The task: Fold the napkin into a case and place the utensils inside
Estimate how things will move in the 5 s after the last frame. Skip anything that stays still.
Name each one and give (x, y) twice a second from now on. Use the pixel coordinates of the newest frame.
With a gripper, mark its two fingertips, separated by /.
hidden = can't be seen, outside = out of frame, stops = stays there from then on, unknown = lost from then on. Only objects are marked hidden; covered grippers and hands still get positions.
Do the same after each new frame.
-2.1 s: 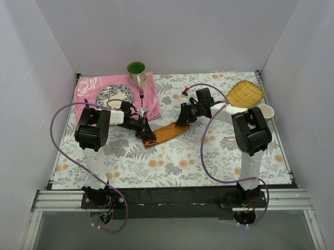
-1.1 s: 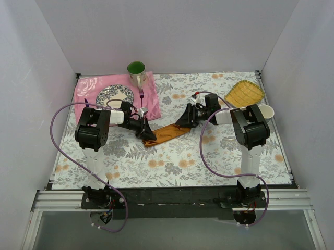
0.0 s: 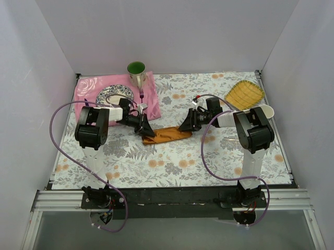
orange folded napkin: (166, 135) (166, 136) (166, 136) (166, 136) (166, 136) (166, 136) (166, 136) (166, 135) (165, 133) (164, 124) (165, 128)
robot's left gripper: (154, 135)/(155, 135) (151, 122)/(155, 123) (157, 125)/(161, 131) (161, 127)/(164, 131) (164, 122)/(167, 126) (165, 129)/(168, 132) (168, 130)/(169, 132) (169, 132)/(169, 132) (167, 130)/(168, 130) (167, 120)/(168, 121) (169, 125)/(169, 126)
robot's right gripper: (179, 129)/(182, 130) (180, 131)/(182, 132) (180, 132)/(182, 133) (180, 132)/(182, 133) (180, 132)/(182, 133) (180, 132)/(182, 133) (180, 132)/(182, 133) (180, 132)/(182, 132) (180, 121)/(186, 121) (193, 111)/(200, 111) (196, 110)/(203, 109)

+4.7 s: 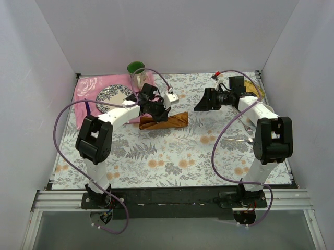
orange folded napkin: (164, 121) (166, 134) (168, 140) (171, 146) (172, 149) (174, 152) (175, 154) (174, 152) (173, 145) stops
robot's left gripper: (167, 120)/(168, 121) (169, 133)/(170, 134) (173, 140)/(174, 142) (174, 147)/(175, 148) (176, 148)/(177, 157) (170, 151)/(172, 158) (160, 164)/(161, 167) (155, 160)/(156, 162) (152, 144)/(156, 149) (148, 145)/(151, 150) (147, 146)/(151, 151)
robot's right gripper: (194, 109)/(202, 108) (196, 111)/(203, 110) (196, 112)/(203, 111) (189, 123)/(194, 121) (186, 142)/(190, 140) (189, 144)/(193, 140) (189, 150)/(192, 146) (189, 153)/(192, 150) (188, 149)/(191, 146) (183, 136)/(189, 130) (186, 147)/(191, 142)

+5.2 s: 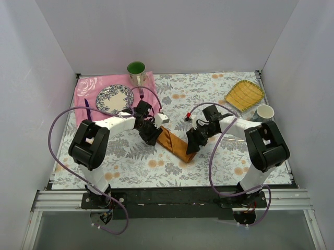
robot's left gripper: (151, 140)/(155, 144) (162, 130)/(166, 135) (155, 106)/(167, 117) (149, 101)/(162, 113) (155, 110)/(165, 124) (157, 111)/(166, 125) (156, 110)/(166, 122) (161, 113)/(171, 121) (171, 125)/(177, 126) (183, 139)/(187, 140) (176, 142)/(180, 142)
robot's right gripper: (186, 153)/(191, 148) (187, 160)/(192, 153) (210, 119)/(220, 107) (228, 147)/(235, 135) (241, 142)/(243, 135) (242, 144)/(242, 139) (241, 143)/(241, 143) (230, 137)/(230, 137) (199, 128)/(199, 128) (188, 127)/(188, 127) (186, 127)/(186, 127)

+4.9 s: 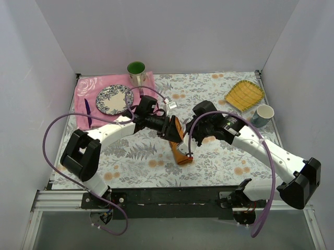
silver spoon: hidden (192, 130) (188, 127) (185, 122) (181, 118) (179, 119) (177, 121) (177, 122) (178, 117) (178, 119) (175, 132)
robot's left gripper: (178, 141)/(182, 142) (169, 141)/(174, 142) (164, 127)/(169, 128) (170, 114)/(173, 110) (160, 108)/(166, 119) (162, 104)/(169, 123) (165, 99)/(173, 115) (173, 109)/(174, 111) (170, 106)/(170, 108) (173, 133)/(174, 134) (169, 144)/(169, 145)
robot's right gripper: (186, 126)/(186, 126) (189, 128)/(189, 128) (188, 123)/(188, 123) (183, 121)/(183, 121) (181, 117)/(181, 117) (175, 115)/(175, 115) (173, 120)/(173, 120) (172, 121)/(172, 121) (190, 123)/(191, 106) (186, 118)/(184, 105) (192, 124)/(191, 109)

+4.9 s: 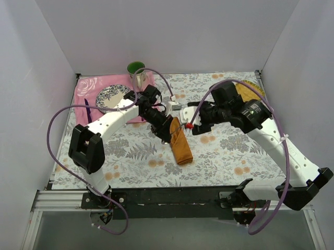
silver spoon: (175, 132) (177, 134) (179, 136) (179, 137) (177, 126) (176, 114) (177, 109) (177, 109) (170, 114) (164, 122) (163, 128)
robot's left gripper: (170, 141)/(171, 142) (170, 138)/(170, 140) (171, 138)/(171, 140) (171, 139)/(171, 140) (151, 106)/(157, 111) (145, 96)/(150, 96) (157, 98)/(161, 98) (162, 98)/(163, 98) (159, 104)/(159, 104) (155, 105)/(155, 106) (158, 113)/(158, 114)
robot's right gripper: (191, 127)/(189, 113) (185, 134)/(186, 122) (189, 139)/(190, 129) (192, 138)/(192, 138) (189, 129)/(189, 129) (186, 120)/(186, 120) (186, 115)/(186, 115) (185, 114)/(185, 114) (189, 111)/(192, 114) (197, 114)/(203, 114) (198, 112)/(204, 111)

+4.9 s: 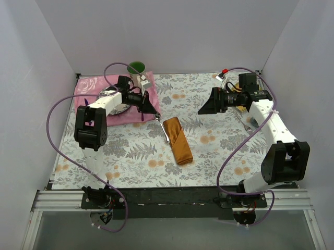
silver spoon: (162, 128) (165, 128) (168, 130) (171, 136) (172, 141) (174, 143) stops
robot's left gripper: (157, 112)/(157, 113) (160, 112)/(160, 113) (164, 116)/(164, 116) (166, 122)/(167, 122) (168, 127)/(168, 127) (169, 128)/(170, 128) (169, 125)/(171, 126) (166, 101)/(170, 105) (166, 98)/(171, 103) stops
robot's right gripper: (198, 112)/(204, 111) (198, 112)/(204, 112) (198, 112)/(204, 111) (198, 112)/(204, 111) (198, 112)/(204, 111) (198, 112)/(204, 111) (204, 107)/(212, 105) (226, 106)/(234, 102) (239, 123)/(243, 119) (242, 128)/(244, 125) (242, 135)/(245, 129)

